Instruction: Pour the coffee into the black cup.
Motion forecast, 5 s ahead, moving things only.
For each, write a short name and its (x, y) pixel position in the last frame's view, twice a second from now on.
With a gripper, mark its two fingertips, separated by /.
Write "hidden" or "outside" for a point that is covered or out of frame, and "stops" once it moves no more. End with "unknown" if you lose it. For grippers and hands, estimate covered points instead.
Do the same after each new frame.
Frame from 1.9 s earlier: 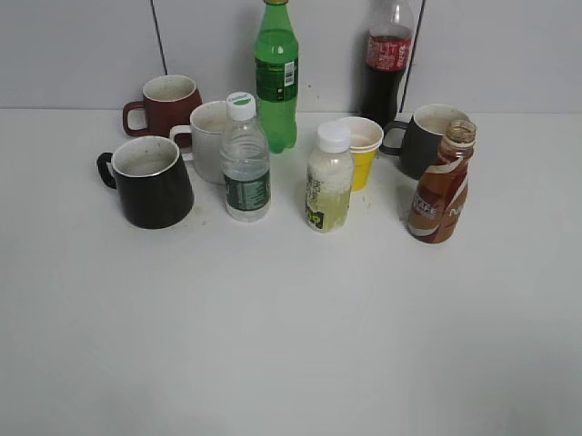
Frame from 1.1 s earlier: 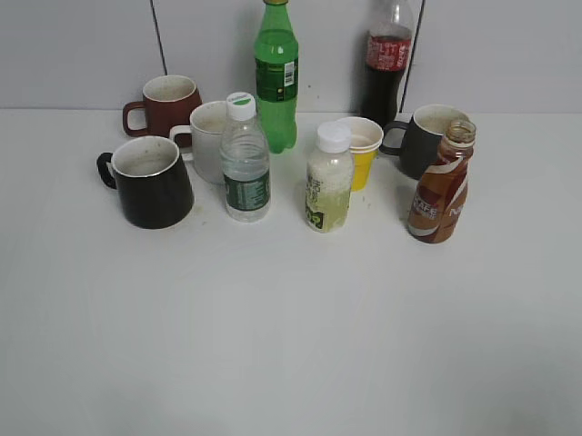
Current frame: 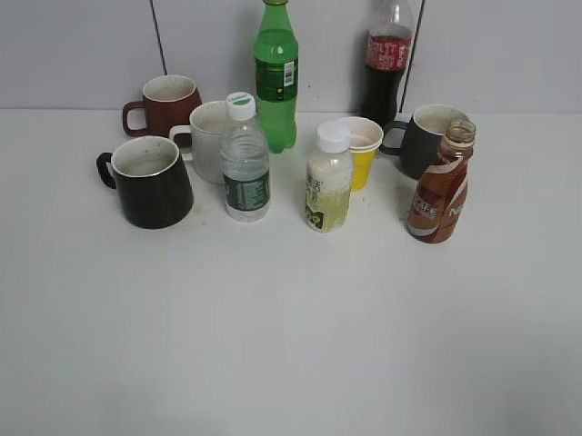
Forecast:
black mug with white interior: (149, 182) (149, 182) (149, 182) (149, 182) (149, 182) (149, 182) (151, 182) (157, 182) (162, 183) (143, 174) (187, 210)
brown Nescafe coffee bottle: (442, 184) (442, 184) (442, 184) (442, 184) (442, 184) (443, 184) (443, 184) (443, 184) (443, 182) (437, 176) (439, 170)
robot's left gripper: outside outside outside (42, 206)/(62, 206) (51, 160)/(73, 166) (76, 165)/(100, 176) (99, 160)/(122, 170) (142, 153)/(154, 160) (145, 153)/(148, 155) (116, 143)/(119, 145) (166, 174)/(169, 175)
robot's right gripper: outside outside outside (513, 132)/(571, 125) (465, 199)/(515, 189) (452, 217)/(499, 208) (451, 219)/(498, 210) (453, 219)/(500, 209) (429, 232)/(473, 219) (405, 204)/(445, 193) (402, 205)/(436, 195)

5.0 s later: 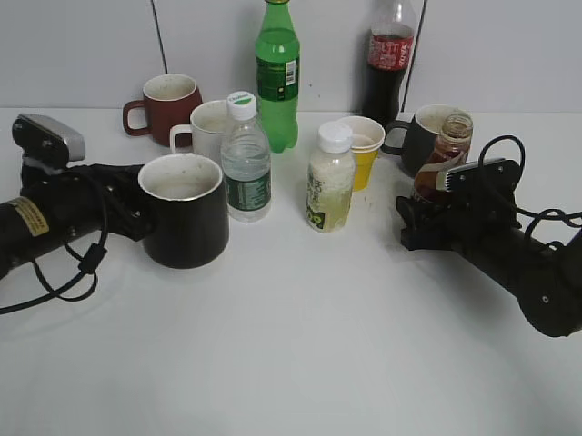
black mug with white interior: (181, 210) (259, 217) (308, 217) (315, 214) (320, 221) (323, 231) (326, 240) (326, 245) (325, 247) (325, 245) (301, 222)
brown Nescafe coffee bottle: (440, 173) (423, 135) (408, 113) (398, 120) (391, 130) (389, 135) (387, 139) (386, 141) (385, 143) (388, 133) (424, 84)
robot's left gripper: (160, 172)/(163, 174) (243, 173)/(246, 175) (293, 161)/(296, 164) (295, 166)/(298, 169) (308, 168)/(311, 170) (312, 179)/(315, 181) (314, 183)/(317, 186) (314, 188)/(317, 191) (314, 190)/(316, 193) (314, 190)/(317, 193) (295, 172)/(297, 175)
robot's right gripper: (402, 205)/(436, 196) (390, 154)/(423, 131) (380, 137)/(407, 98) (376, 133)/(396, 89) (379, 133)/(393, 89) (382, 132)/(391, 90) (382, 132)/(389, 90) (383, 131)/(388, 91) (384, 131)/(388, 91) (380, 132)/(392, 89) (396, 111)/(427, 73)

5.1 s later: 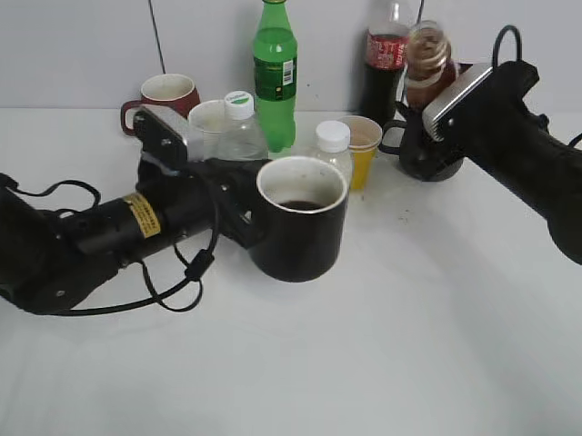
black mug with white interior: (296, 218) (178, 161) (148, 172) (150, 177) (156, 181) stops
brown Nescafe coffee bottle: (430, 75) (479, 106) (472, 153) (470, 158) (470, 156) (460, 156) (455, 164) (451, 174) (449, 181) stops
robot's left gripper: (278, 169)/(281, 171) (145, 122)/(148, 123) (96, 144)/(100, 144) (114, 160)/(118, 160) (117, 170)/(127, 170) (103, 181)/(123, 182) (96, 185)/(117, 187) (62, 193)/(85, 195) (47, 197)/(70, 197) outside/(11, 193) outside
robot's right gripper: (402, 105)/(437, 71) (427, 145)/(466, 136) (429, 200)/(467, 191) (429, 193)/(467, 185) (428, 193)/(466, 185) (423, 185)/(461, 177) (408, 207)/(447, 197) (420, 209)/(464, 200) (452, 260)/(500, 254) (541, 231)/outside outside

